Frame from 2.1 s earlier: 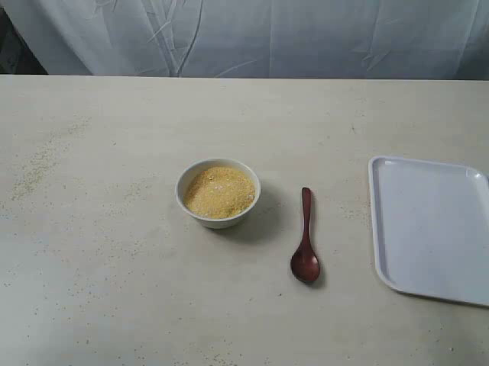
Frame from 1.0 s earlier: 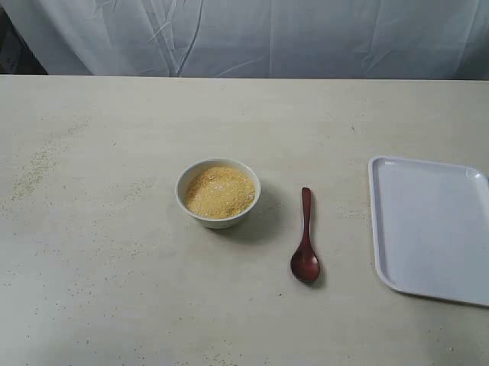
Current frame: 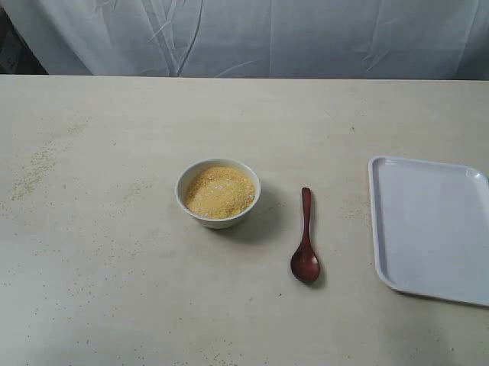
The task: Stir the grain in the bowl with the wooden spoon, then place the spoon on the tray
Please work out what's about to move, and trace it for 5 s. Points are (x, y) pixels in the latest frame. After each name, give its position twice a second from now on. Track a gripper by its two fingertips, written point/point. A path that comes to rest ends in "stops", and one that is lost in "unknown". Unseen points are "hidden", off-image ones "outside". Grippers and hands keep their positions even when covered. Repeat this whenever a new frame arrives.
dark wooden spoon: (306, 241) (306, 241) (306, 241) (298, 224) (279, 182) (259, 151) (237, 167) (226, 175) stops
robot's right gripper: outside (402, 154)/(402, 154) (296, 198)/(323, 200) (294, 213)/(319, 215) (316, 201)/(326, 202) (260, 118)/(268, 124) (247, 147)/(260, 160) (236, 114)/(258, 125) (273, 100)/(273, 100) (274, 154)/(274, 154) (240, 105)/(241, 105)

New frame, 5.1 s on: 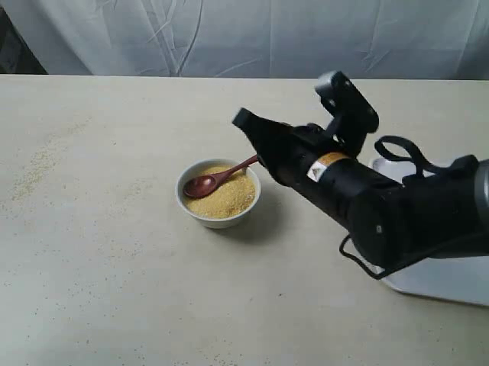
dark wooden spoon: (226, 175) (226, 175) (226, 175) (230, 173) (215, 133) (233, 134) (234, 149) (242, 148) (224, 155) (206, 163) (220, 158)
robot's right gripper: (253, 132)/(253, 132) (277, 153)/(283, 165) (258, 138)/(269, 159) (266, 145)/(268, 149) (250, 85)/(253, 89) (251, 104)/(256, 104) (231, 113)/(235, 113) (245, 111)/(251, 111) (225, 102)/(230, 101) (201, 115)/(206, 114) (223, 93)/(229, 92)

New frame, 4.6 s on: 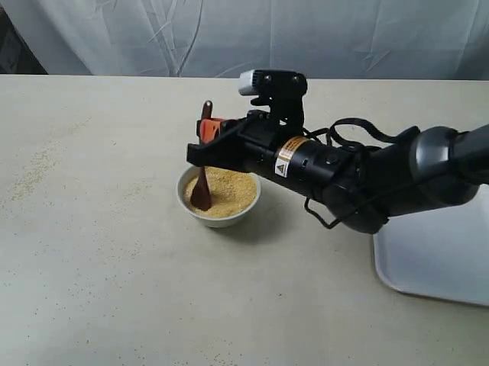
dark wooden spoon: (202, 164) (224, 157) (238, 152) (237, 152) (226, 155) (234, 160) (313, 170) (392, 181) (420, 209) (432, 234) (432, 234)
robot's right gripper: (200, 127)/(206, 126) (229, 84)/(235, 83) (219, 90)/(225, 89) (218, 117)/(224, 115) (218, 115)/(224, 112) (191, 121)/(197, 118) (228, 69)/(235, 68) (389, 117)/(394, 119) (423, 178)/(433, 186) (473, 163)/(479, 166) outside

